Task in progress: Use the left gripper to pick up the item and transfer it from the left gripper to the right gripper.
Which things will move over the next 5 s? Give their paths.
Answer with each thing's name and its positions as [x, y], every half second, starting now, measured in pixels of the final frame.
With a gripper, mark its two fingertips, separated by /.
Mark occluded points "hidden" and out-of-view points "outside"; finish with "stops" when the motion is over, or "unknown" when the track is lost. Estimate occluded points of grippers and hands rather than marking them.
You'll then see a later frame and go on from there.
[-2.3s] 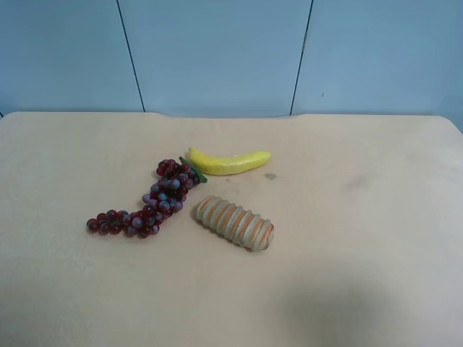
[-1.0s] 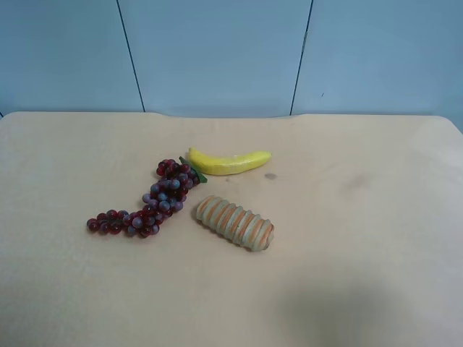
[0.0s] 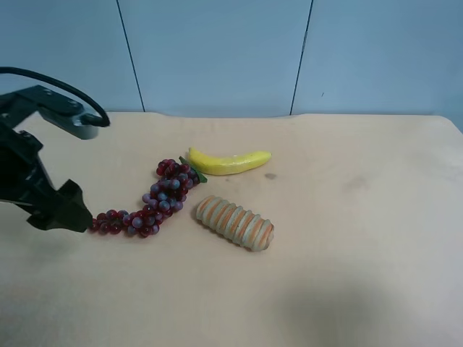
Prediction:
bunch of purple grapes: [154, 202] [154, 202] [154, 202] [154, 202] [155, 201] [156, 201] [144, 177] [130, 150] [120, 126] [157, 150] [194, 173]
left gripper: [90, 225]/[78, 216] [141, 217]/[118, 206] [170, 215]/[142, 200] [176, 219]/[148, 203] [171, 219]/[151, 206] [166, 219]/[154, 209] [150, 188]/[140, 178] [133, 153]/[124, 142] [119, 122]/[112, 111] [151, 146]/[144, 134] [184, 169]/[177, 156]

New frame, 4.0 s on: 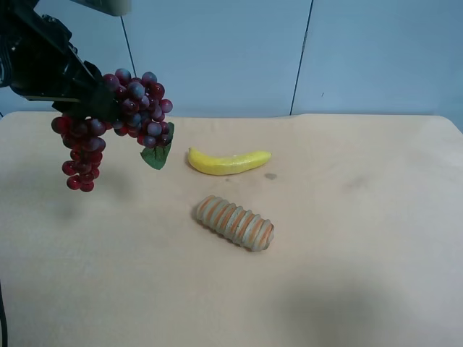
bunch of purple grapes: [117, 124] [154, 148] [191, 171] [229, 194] [227, 190] [224, 185] [221, 184] [211, 178] [202, 177] [200, 180] [201, 187]
left gripper: [116, 120]/[109, 109] [149, 144]/[142, 132] [181, 168]/[174, 154] [214, 191]/[206, 177] [216, 187]/[209, 173] [217, 182]/[210, 168] [216, 182]/[210, 167] [210, 178]/[203, 162] [207, 175]/[199, 157] [211, 175]/[200, 141] [212, 190]/[200, 128]
right gripper: outside outside outside outside outside [242, 211]/[271, 134] [230, 215]/[251, 143] [209, 218]/[232, 148] [203, 213]/[222, 158] [204, 207]/[217, 170] [205, 203]/[215, 176]

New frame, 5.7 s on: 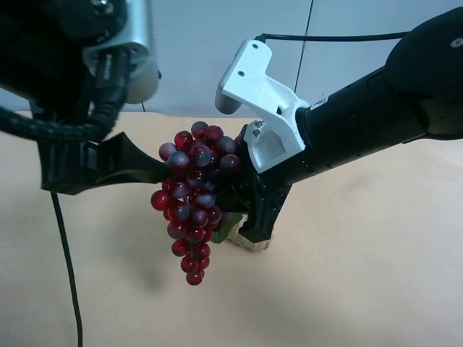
bunch of purple grapes: [198, 192] [199, 192] [199, 192] [199, 192] [199, 192] [197, 184] [194, 170] [190, 157] [240, 146] [302, 137] [354, 133]
left gripper: [173, 172]/[160, 74] [57, 122]/[10, 29] outside outside outside outside outside outside outside outside outside
right gripper: [206, 200]/[214, 177] [206, 200]/[214, 177] [206, 200]/[214, 177] [206, 200]/[214, 177] [206, 200]/[214, 177] [206, 192]/[213, 170] [205, 179]/[211, 159] [205, 166]/[209, 147] [253, 151]/[259, 142] [312, 135]/[323, 138] [362, 126]/[376, 139]

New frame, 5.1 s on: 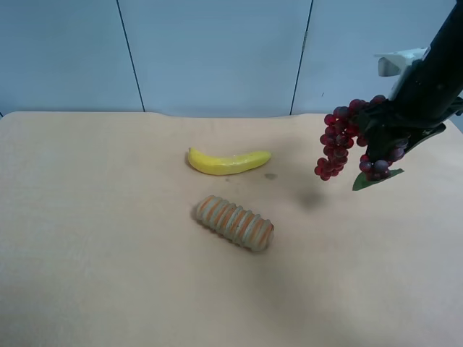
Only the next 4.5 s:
bunch of purple grapes: [354, 140] [349, 165] [344, 176] [339, 183] stops
right gripper: [361, 133]/[375, 145] [354, 162]/[368, 170] [345, 174]/[364, 179] [337, 175]/[381, 177] [348, 159]/[400, 151] [396, 103]/[451, 92] outside outside outside outside

